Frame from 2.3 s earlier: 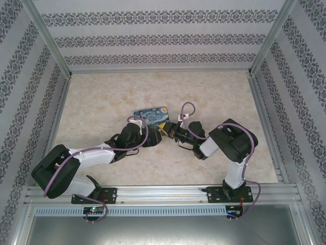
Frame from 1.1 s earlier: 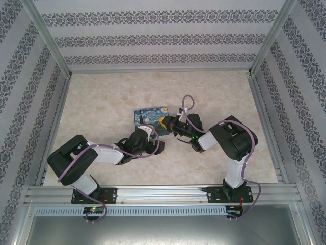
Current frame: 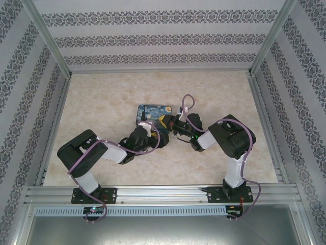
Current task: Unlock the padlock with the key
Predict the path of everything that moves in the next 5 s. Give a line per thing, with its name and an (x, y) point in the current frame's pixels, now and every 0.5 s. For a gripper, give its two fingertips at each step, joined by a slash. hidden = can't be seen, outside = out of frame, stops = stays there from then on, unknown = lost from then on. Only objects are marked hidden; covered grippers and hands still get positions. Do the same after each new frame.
robot's left gripper: (156, 134)/(168, 136) (152, 132)/(164, 132) (150, 134)/(164, 136) (151, 132)/(165, 135) (156, 131)/(166, 133) (156, 132)/(164, 131) (156, 132)/(163, 131) (157, 132)/(162, 130) (156, 131)/(160, 130) stops

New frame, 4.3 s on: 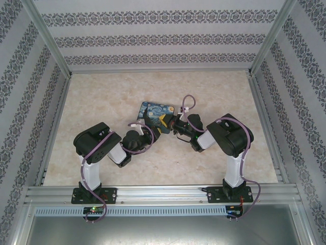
robot's right gripper: (160, 118)/(161, 118) (160, 118)/(161, 118) (161, 118)/(161, 118) (164, 113)/(164, 113) (170, 128)/(170, 128) (169, 141)/(169, 141) (167, 139)/(167, 140) (164, 135)/(164, 135) (162, 132)/(162, 132) stops

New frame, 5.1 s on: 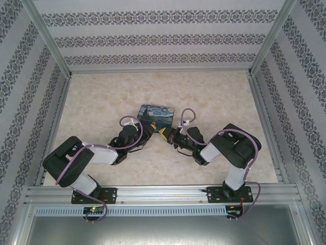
robot's right gripper: (160, 131)/(160, 131) (160, 127)/(160, 128) (162, 124)/(162, 125) (159, 122)/(159, 123) (160, 121)/(161, 126) (168, 126)/(170, 132) (169, 132)/(175, 132) (165, 144)/(171, 140) (161, 139)/(166, 136) (163, 137)/(163, 137) (164, 136)/(169, 134)

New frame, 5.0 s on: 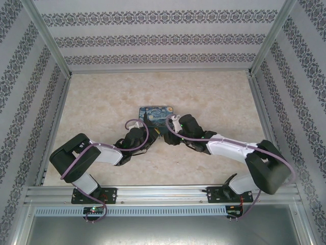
small blue padlock: (159, 134) hidden hidden (160, 137) (159, 136) (158, 136) (157, 136) (157, 135) (155, 135) stops
small metal key: (160, 138) hidden hidden (159, 142) (158, 141) (157, 142) (156, 142) (155, 142) stops
robot's left gripper: (158, 133)/(158, 133) (156, 138)/(157, 138) (149, 143)/(155, 139) (144, 131)/(155, 124) (137, 125)/(151, 119) (137, 128)/(151, 121) stops
robot's right gripper: (164, 136)/(169, 133) (162, 137)/(168, 137) (156, 136)/(161, 137) (159, 128)/(164, 129) (163, 137)/(167, 137) (160, 136)/(164, 137) (160, 137)/(160, 137) (158, 136)/(161, 137) (155, 134)/(158, 134) stops

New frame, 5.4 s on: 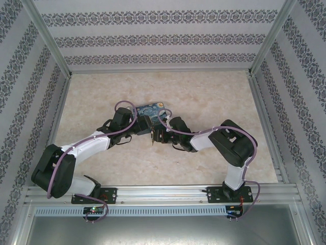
Starry Night tin box: (150, 118) (150, 118) (154, 117) (155, 117) (155, 117) (154, 116) (154, 115) (154, 115) (153, 113) (151, 109) (151, 109)
small blue padlock: (152, 134) (152, 134) (154, 132) (155, 132) (155, 131) (155, 130) (154, 129) (154, 129) (154, 128) (153, 123) (153, 123)
small metal key: (153, 142) (152, 141) (151, 139) (152, 138) (152, 137) (152, 137) (151, 135) (151, 135) (151, 134) (151, 130) (151, 130)
robot's left gripper: (136, 129)/(149, 122) (135, 129)/(149, 122) (139, 128)/(152, 121) (140, 127)/(153, 121) (140, 125)/(152, 119) (139, 124)/(152, 118) (138, 124)/(151, 117) (135, 122)/(149, 117) (133, 120)/(148, 116) (132, 119)/(147, 114) (129, 114)/(144, 108)
robot's right gripper: (153, 136)/(157, 136) (153, 135)/(156, 135) (155, 138)/(160, 139) (159, 140)/(163, 142) (154, 136)/(158, 137) (155, 133)/(157, 135) (159, 132)/(159, 132) (158, 129)/(163, 132) (163, 121)/(164, 122) (158, 118)/(162, 121) (153, 126)/(158, 127)

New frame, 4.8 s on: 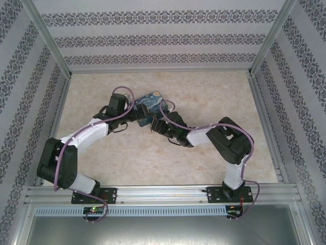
small blue padlock: (153, 123) (153, 123) (152, 123) (153, 122) (155, 122) (156, 119) (157, 115) (169, 117) (180, 127) (182, 131) (182, 131)
small metal key: (151, 130) hidden hidden (151, 129) (152, 128) (152, 125) (153, 120) (163, 119) (176, 131) (179, 134) (179, 134)
robot's left gripper: (131, 116)/(146, 111) (130, 114)/(143, 107) (131, 113)/(145, 106) (127, 112)/(142, 106) (126, 117)/(142, 114) (126, 116)/(143, 113) (127, 114)/(143, 111) (127, 114)/(144, 111) (130, 115)/(146, 112) (124, 105)/(141, 101) (98, 107)/(118, 105)
robot's right gripper: (153, 125)/(158, 127) (151, 125)/(156, 126) (153, 124)/(154, 124) (155, 123)/(155, 123) (156, 124)/(156, 124) (157, 121)/(157, 121) (159, 115)/(159, 115) (169, 117)/(170, 117) (181, 128)/(183, 131) (197, 118)/(205, 128) (218, 105)/(236, 113)

